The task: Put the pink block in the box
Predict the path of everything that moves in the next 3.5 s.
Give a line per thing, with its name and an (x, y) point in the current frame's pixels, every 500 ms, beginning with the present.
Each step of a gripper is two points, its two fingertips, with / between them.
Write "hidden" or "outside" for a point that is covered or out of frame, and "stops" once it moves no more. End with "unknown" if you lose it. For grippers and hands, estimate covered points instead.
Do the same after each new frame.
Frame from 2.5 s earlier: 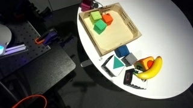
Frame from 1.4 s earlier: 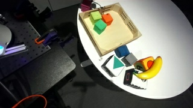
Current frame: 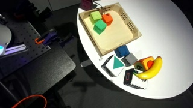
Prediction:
pink block: (87, 5) (91, 1) (91, 6) (91, 16) (91, 21) stops
robot gripper: (91, 6)/(84, 1) (95, 2)/(88, 0) (96, 7)/(89, 1) (96, 16)/(89, 4) (97, 13)/(87, 0) outside outside outside

